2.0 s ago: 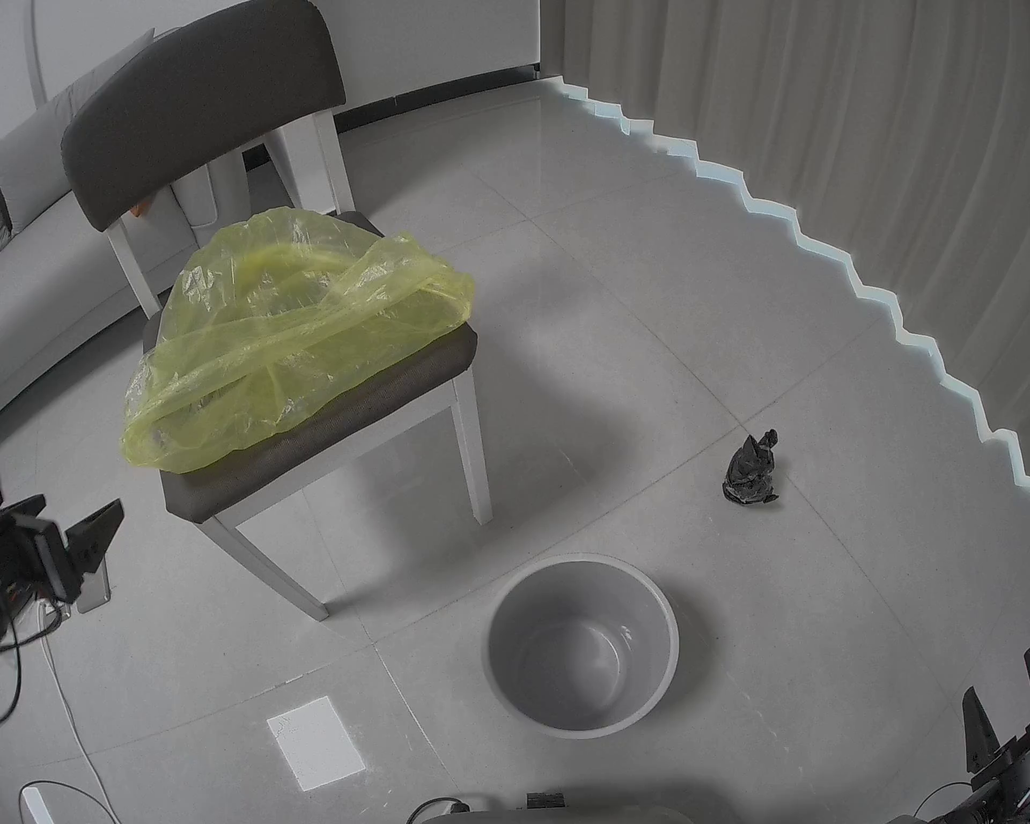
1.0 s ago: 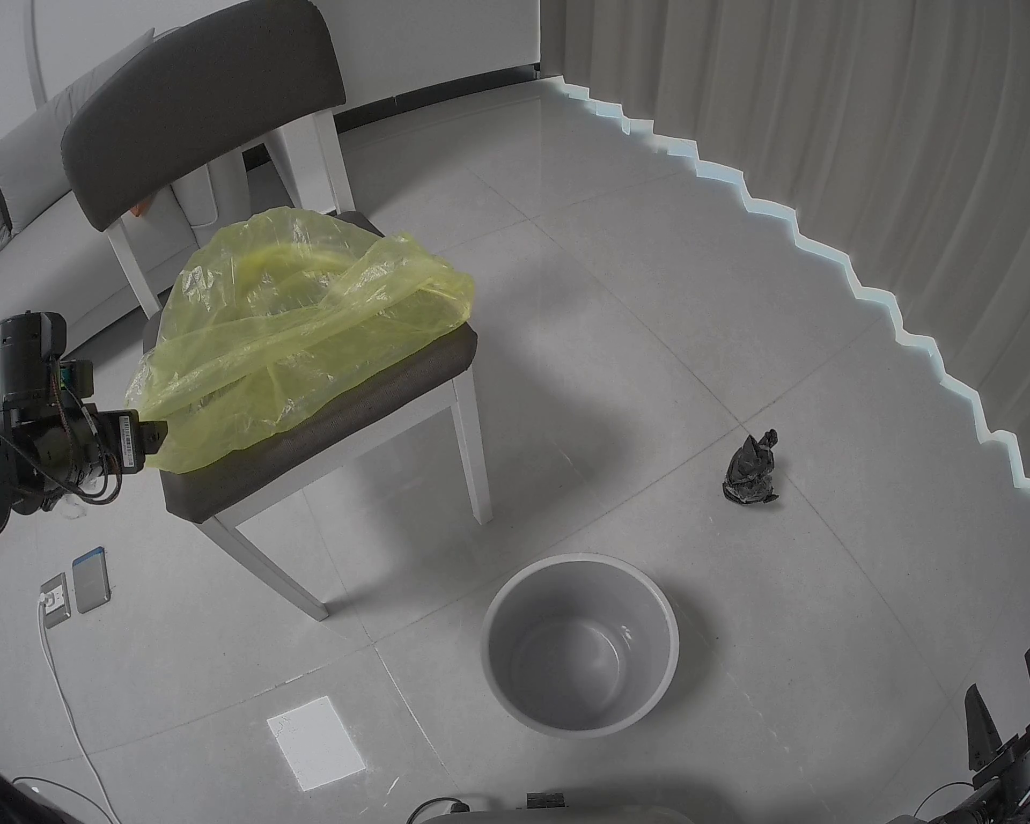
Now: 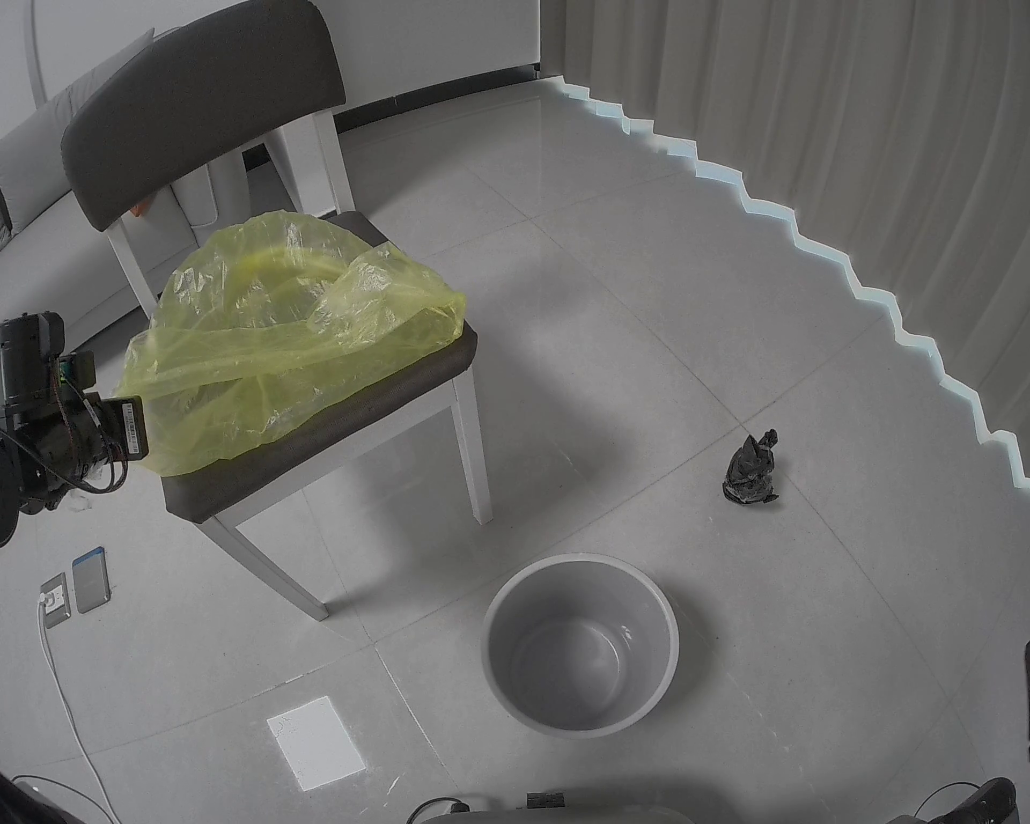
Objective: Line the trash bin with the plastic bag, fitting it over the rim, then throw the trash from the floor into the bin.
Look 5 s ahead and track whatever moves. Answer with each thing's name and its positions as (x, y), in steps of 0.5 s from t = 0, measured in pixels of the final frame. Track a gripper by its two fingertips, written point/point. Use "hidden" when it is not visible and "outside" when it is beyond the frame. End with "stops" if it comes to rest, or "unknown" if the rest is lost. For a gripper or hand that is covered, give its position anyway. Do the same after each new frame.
yellow plastic bag: (283, 338) (290, 311) (295, 291) (394, 378) (398, 340) (387, 331) (382, 351) (383, 336) (383, 340) (435, 451) (507, 571)
robot's left gripper: (131, 418)/(134, 417) (151, 246)/(155, 245) (87, 60)/(89, 59) (162, 70)/(164, 70) (179, 62)/(182, 62) (184, 56)/(187, 56) (185, 54)/(188, 54) (190, 35)/(193, 35) (193, 79)/(196, 79) (226, 343)/(231, 344) (312, 472)/(317, 472)
robot's right gripper: outside outside (947, 287)/(984, 283) (840, 296)/(884, 294) (825, 476)/(859, 424) (791, 421)/(830, 382) (715, 460)/(769, 416) (646, 471)/(710, 425) (659, 468)/(663, 466) (693, 486)/(696, 484) (732, 566)/(735, 564)

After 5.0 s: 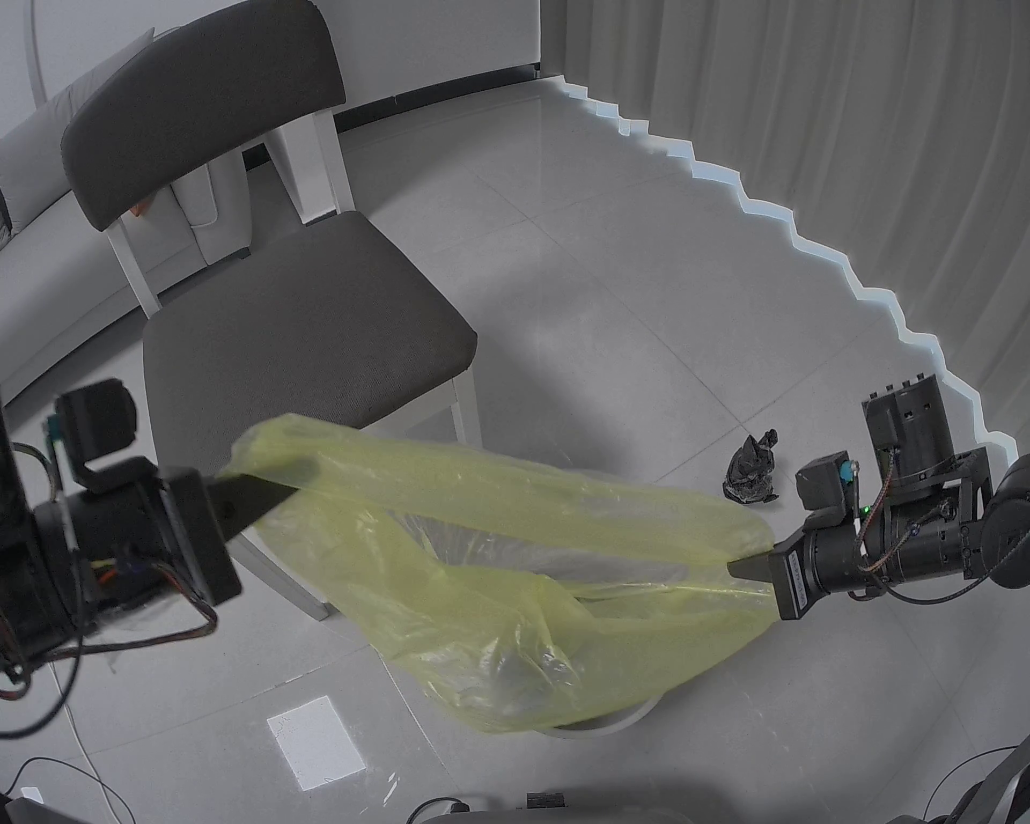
yellow plastic bag: (507, 571) (587, 628) (611, 649) (605, 662) (589, 665) (578, 665) stops
robot's left gripper: (312, 472)/(317, 472) (470, 531)/(475, 531) (536, 588)/(541, 588) (501, 615)/(505, 615) (476, 616)/(480, 616) (466, 625)/(483, 623) (392, 602)/(467, 605) (434, 555)/(515, 602) (533, 592)/(603, 649) (554, 620)/(617, 674) (564, 621)/(621, 672)
robot's right gripper: (732, 566)/(735, 564) (738, 625)/(741, 622) (721, 635)/(724, 633) (710, 643)/(713, 641) (697, 635)/(701, 632) (702, 647)/(756, 601) (687, 631)/(741, 577) (701, 639)/(755, 583) (745, 631)/(799, 578) (764, 617)/(817, 563) (773, 618)/(826, 562)

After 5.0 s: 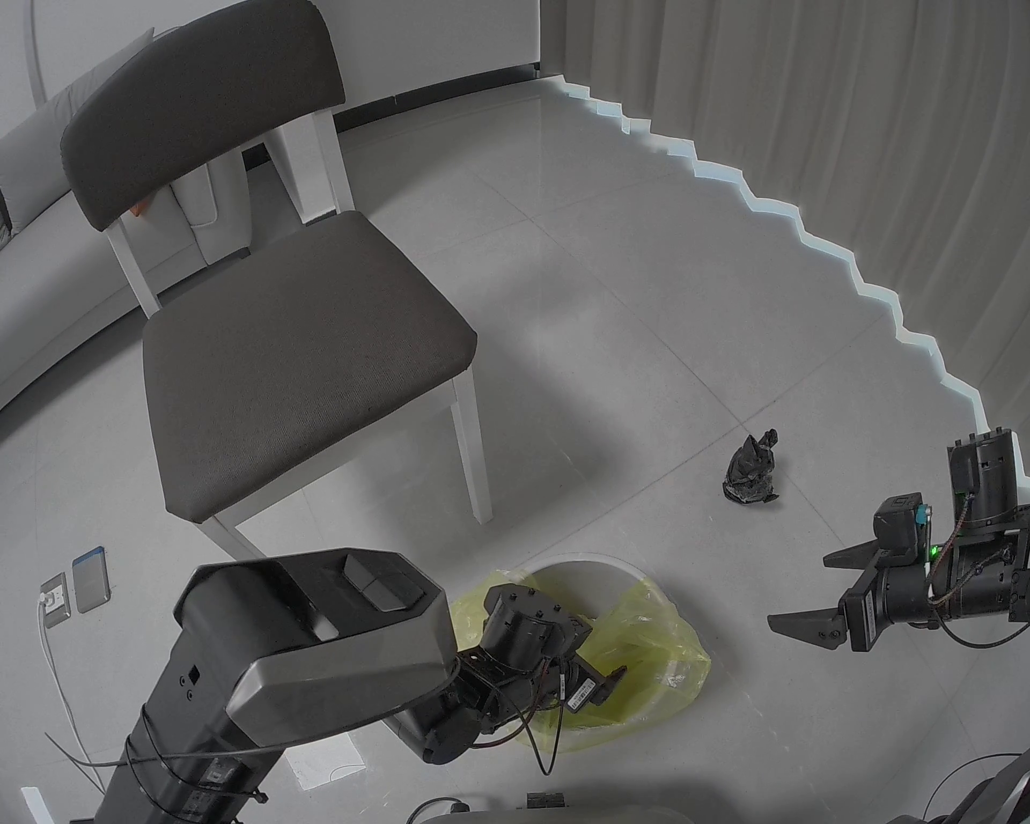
yellow plastic bag: (576, 660) (576, 660) (578, 650) (573, 642) (569, 634) (568, 629) (570, 629) (577, 634) stops
robot's left gripper: (564, 621)/(621, 672) (592, 636)/(595, 639) (589, 576)/(593, 578) (586, 522)/(590, 525) (588, 490)/(591, 492) (605, 504)/(609, 506) (599, 508)/(602, 510) (598, 498)/(640, 525) (552, 506)/(621, 546) (460, 536)/(531, 576) (403, 558)/(475, 595)
robot's right gripper: (773, 618)/(826, 562) (776, 613)/(830, 559) (778, 608)/(832, 554) (778, 612)/(832, 557) (780, 624)/(833, 568) (784, 635)/(836, 579) (780, 649)/(832, 589) (779, 649)/(831, 589) (766, 647)/(818, 586) (718, 609)/(771, 561) (673, 557)/(725, 530)

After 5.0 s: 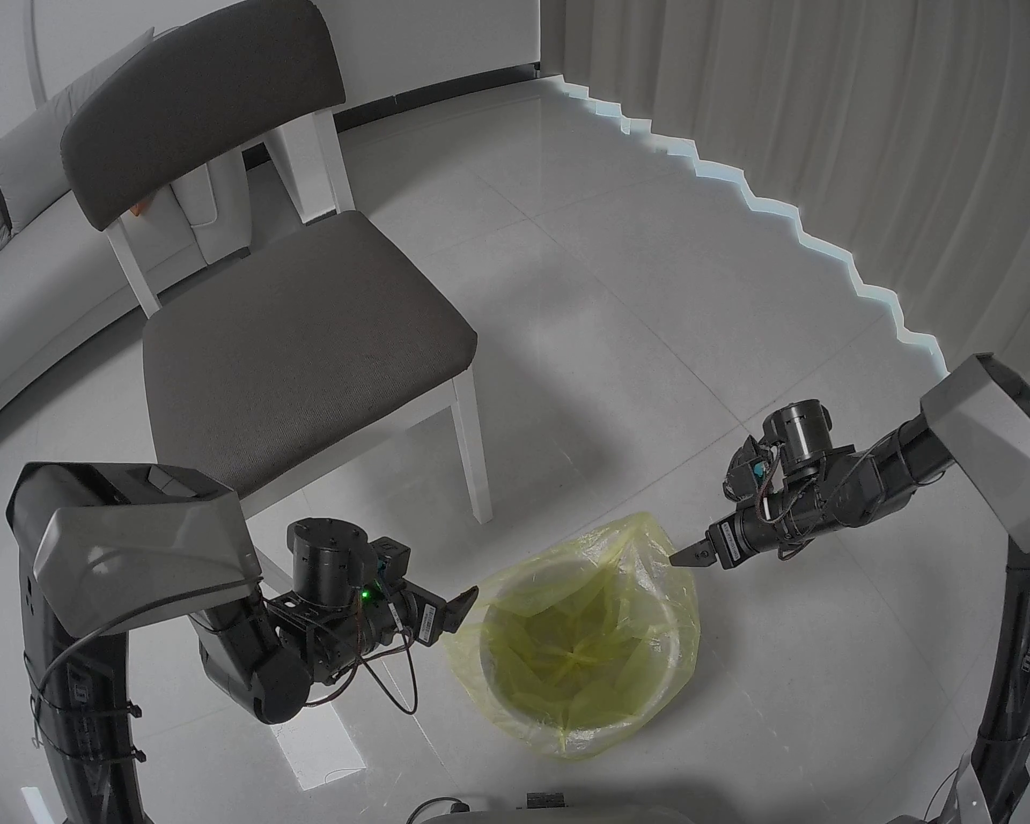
yellow plastic bag: (579, 639) (578, 645) (576, 651) (575, 654) (575, 655) (575, 652) (576, 645) (576, 647) (576, 656) (576, 664) (576, 673)
robot's left gripper: (403, 558)/(475, 595) (406, 575)/(475, 611) (401, 573)/(467, 605) (399, 586)/(462, 615) (398, 583)/(464, 611) (390, 571)/(458, 601) (385, 548)/(458, 580) (394, 526)/(471, 559) (403, 530)/(481, 562) (403, 531)/(483, 563) (403, 541)/(485, 576)
robot's right gripper: (673, 557)/(725, 530) (674, 575)/(723, 551) (666, 595)/(714, 570) (665, 609)/(714, 583) (677, 619)/(725, 590) (700, 596)/(749, 568) (746, 545)/(795, 523) (756, 494)/(805, 481) (758, 492)/(807, 480) (751, 465)/(798, 456) (748, 477)/(793, 466)

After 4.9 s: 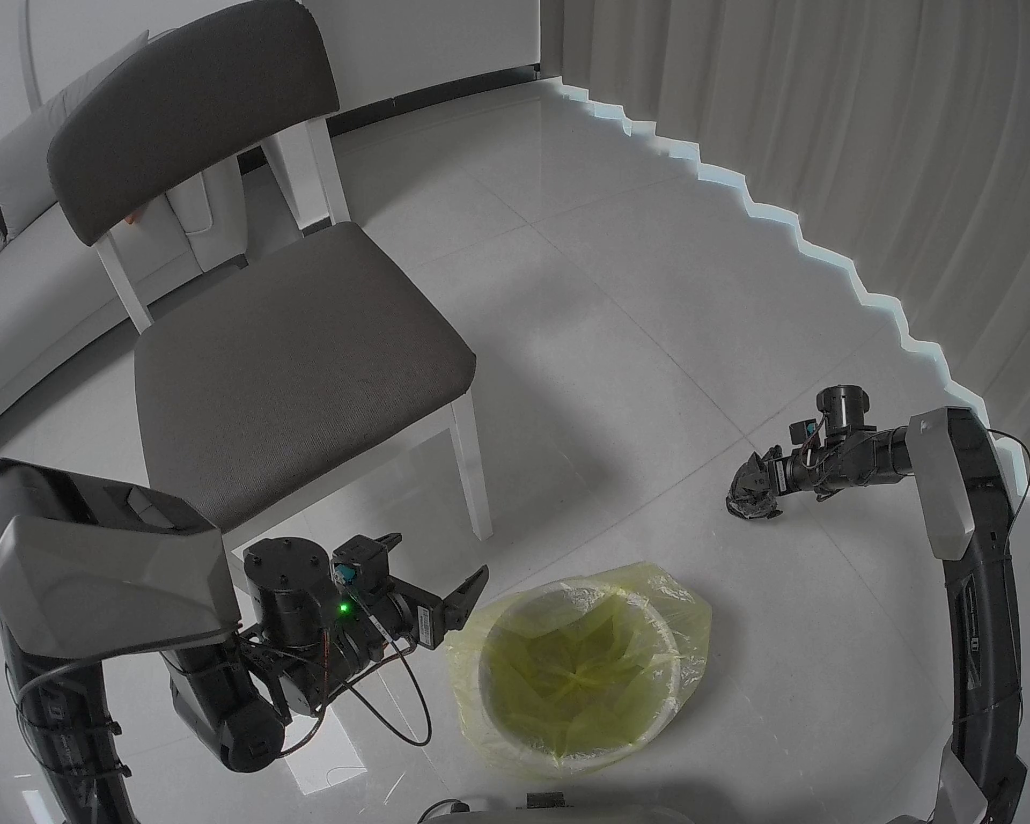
yellow plastic bag: (576, 671) (577, 680) (577, 688) (578, 694) (578, 694) (578, 694) (578, 694) (578, 694) (579, 681) (579, 649) (578, 642)
crumpled black trash: (753, 488) (755, 494) (757, 500) (758, 504) (758, 504) (757, 504) (755, 507) (754, 484) (721, 489) (662, 535) (620, 599)
robot's left gripper: (402, 541)/(484, 575) (408, 539)/(494, 573) (418, 540)/(507, 572) (424, 547)/(512, 580) (421, 552)/(510, 585) (425, 556)/(515, 590) (427, 557)/(516, 592) (423, 544)/(514, 576) (424, 532)/(521, 570) (421, 510)/(522, 546) (416, 492)/(519, 526)
robot's right gripper: (746, 480)/(791, 470) (764, 449)/(807, 438) (764, 461)/(807, 449) (752, 487)/(794, 475) (744, 509)/(785, 497) (744, 490)/(786, 476) (764, 490)/(766, 489) (769, 460)/(772, 459) (754, 455)/(757, 452) (690, 501)/(693, 497) (631, 576)/(634, 572)

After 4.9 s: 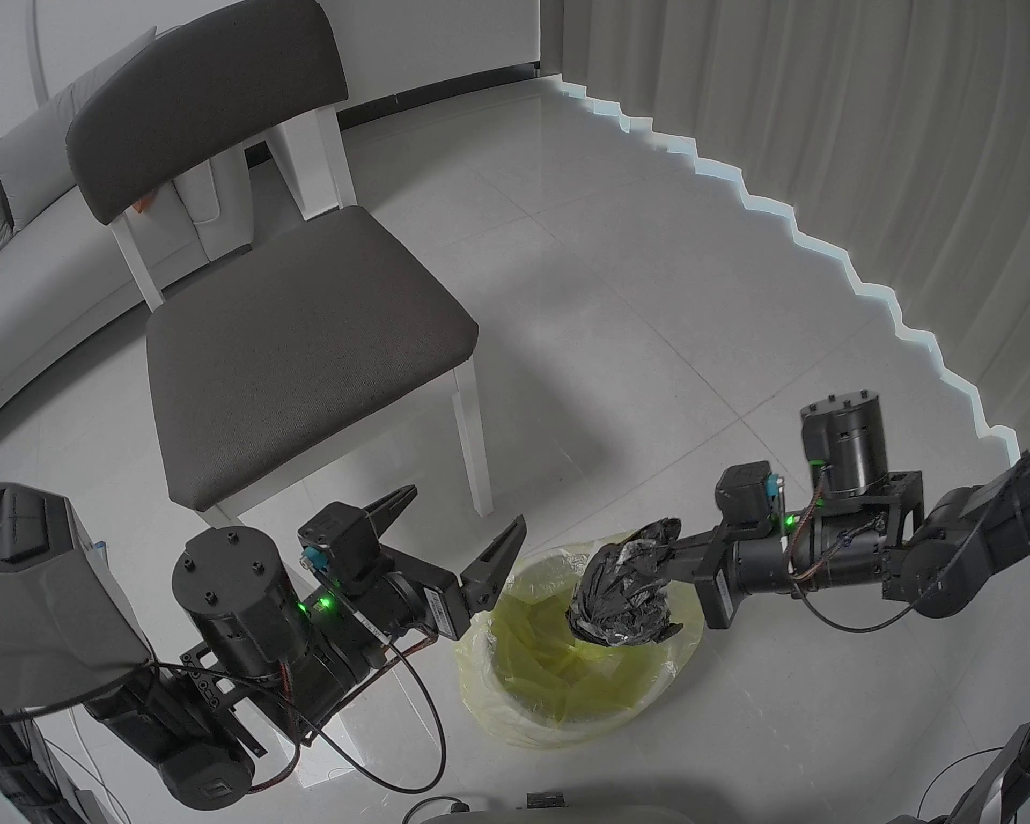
crumpled black trash: (624, 589) (600, 637) (581, 650) (550, 679) stops
robot's left gripper: (417, 494)/(520, 528) (412, 489)/(516, 522) (412, 494)/(516, 527) (412, 502)/(516, 538) (411, 513)/(513, 543) (411, 532)/(510, 553) (395, 522)/(494, 541) (393, 521)/(487, 541) (379, 560)/(458, 580) (384, 597)/(453, 624) (405, 591)/(469, 617)
robot's right gripper: (639, 562)/(641, 558) (603, 614)/(606, 610) (576, 631)/(578, 628) (551, 656)/(588, 614) (589, 612)/(634, 567) (674, 573)/(716, 536) (664, 578)/(704, 544) (653, 579)/(691, 545) (688, 561)/(728, 526) (736, 521)/(778, 483) (767, 516)/(809, 474)

